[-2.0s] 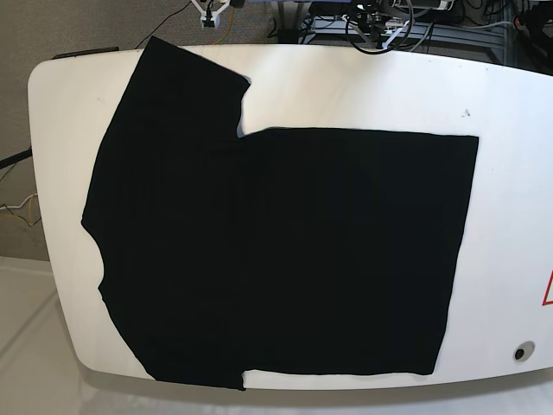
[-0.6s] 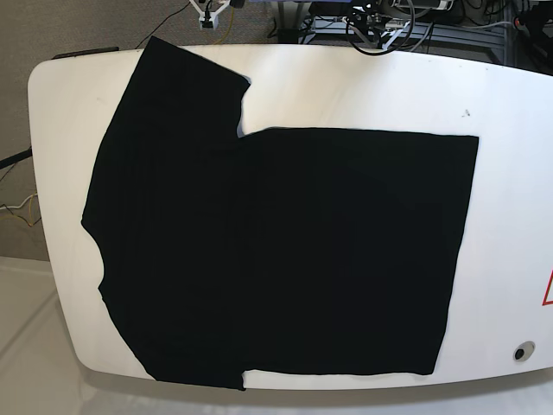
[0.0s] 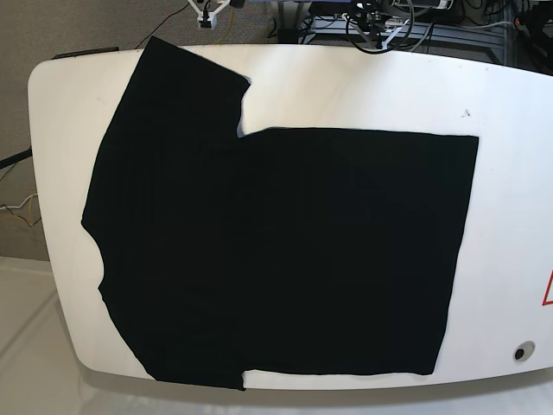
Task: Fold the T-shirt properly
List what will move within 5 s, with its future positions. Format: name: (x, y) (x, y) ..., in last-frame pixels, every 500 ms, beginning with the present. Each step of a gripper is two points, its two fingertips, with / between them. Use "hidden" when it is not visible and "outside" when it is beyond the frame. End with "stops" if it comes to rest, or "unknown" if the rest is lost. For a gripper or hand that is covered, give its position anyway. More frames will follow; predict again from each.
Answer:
robot's left gripper: (369, 30)/(369, 30) (369, 28)/(369, 28) (400, 25)/(399, 25) (374, 30)/(374, 30) (372, 37)/(371, 37) (380, 39)/(380, 39) (400, 22)/(400, 22) (413, 13)/(413, 13) (422, 10)/(422, 10) (421, 8)/(420, 8) (432, 18)/(432, 18)
robot's right gripper: outside outside (199, 2)/(199, 2) (214, 8)/(213, 8) (214, 9)/(214, 9) (198, 2)/(197, 2) outside outside outside outside outside

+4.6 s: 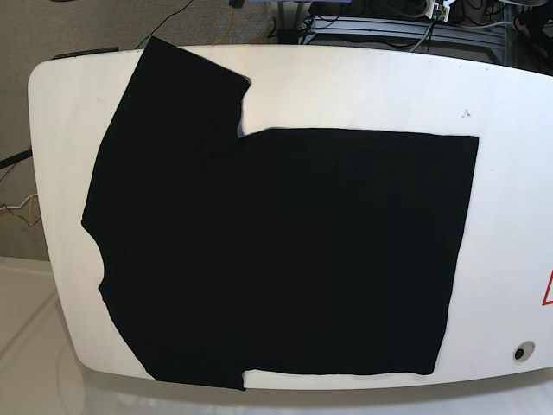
robot's left gripper: (420, 9)/(420, 9) (441, 26)/(441, 26) (470, 68)/(467, 67) (478, 84)/(474, 83) (468, 90)/(452, 85) (482, 104)/(465, 102) (482, 105)/(462, 102) (480, 106)/(459, 99) (474, 116)/(454, 111) stops
robot's right gripper: outside (151, 6)/(151, 6) (125, 51)/(124, 51) (129, 77)/(124, 77) (159, 82)/(145, 85) (168, 93)/(152, 97) (158, 106)/(142, 109) (122, 109)/(105, 110) (110, 101)/(96, 98) (103, 96)/(89, 94) (113, 102)/(100, 99)

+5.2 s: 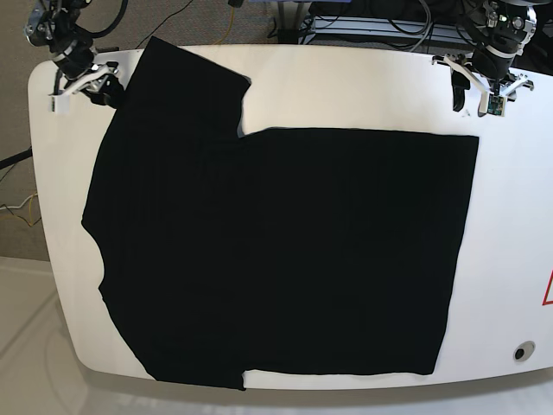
robot's left gripper: (479, 116)/(459, 111) (480, 112)/(460, 107) (476, 120)/(457, 118) (479, 126)/(459, 126) (487, 117)/(468, 121) (492, 142)/(478, 148) (497, 146)/(484, 154) (500, 141)/(487, 149) (489, 145)/(488, 146) (484, 142)/(477, 146) (483, 140)/(472, 146)
robot's right gripper: (123, 105)/(110, 102) (148, 108)/(134, 108) (159, 107)/(146, 107) (164, 104)/(158, 104) stops

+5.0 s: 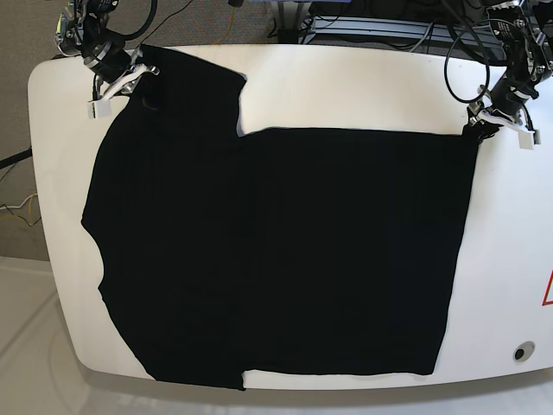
black T-shirt: (269, 235) (269, 235) (269, 235) (269, 235) (269, 235) (267, 230) (264, 225) (262, 221) (260, 218) (257, 213) (257, 212)
robot's left gripper: (483, 140)/(472, 146) (482, 139)/(472, 145) (479, 140)/(468, 147) (474, 142)/(466, 146) (468, 142)/(468, 142) (471, 140)/(470, 140) (473, 138)/(473, 138) (476, 134)/(469, 135) (473, 129)/(459, 132) (476, 120)/(467, 121) (487, 122)/(472, 124)
robot's right gripper: (160, 105)/(159, 105) (160, 105)/(159, 105) (160, 106)/(159, 106) (160, 106)/(159, 106) (160, 106)/(159, 106) (158, 97)/(157, 97) (152, 84)/(151, 84) (152, 84)/(151, 84) (150, 83)/(149, 83) (144, 76)/(143, 76) (142, 74)/(142, 74)

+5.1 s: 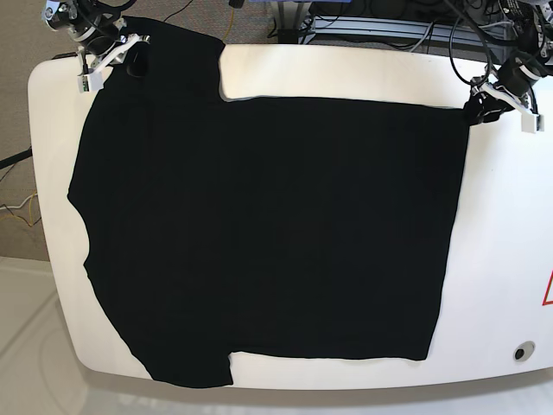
black T-shirt: (257, 212) (257, 212) (257, 212) (257, 212) (257, 212) (257, 212) (257, 212) (256, 211) (255, 206) (253, 197) (252, 189)
robot's left gripper: (486, 123)/(471, 125) (476, 118)/(466, 120) (472, 114)/(464, 116) (472, 118)/(457, 121) (472, 123)/(460, 125) (470, 123)/(458, 125) (465, 122)/(457, 123) (459, 121)/(459, 121) (462, 117)/(462, 117) (460, 102)/(460, 102) (467, 99)/(467, 99)
robot's right gripper: (143, 74)/(142, 74) (143, 74)/(143, 74) (144, 74)/(143, 74) (144, 74)/(143, 74) (144, 74)/(143, 74) (144, 73)/(143, 73) (144, 72)/(143, 73) (143, 71)/(143, 71) (138, 68)/(137, 68) (129, 55)/(128, 55) (129, 57)/(128, 57)

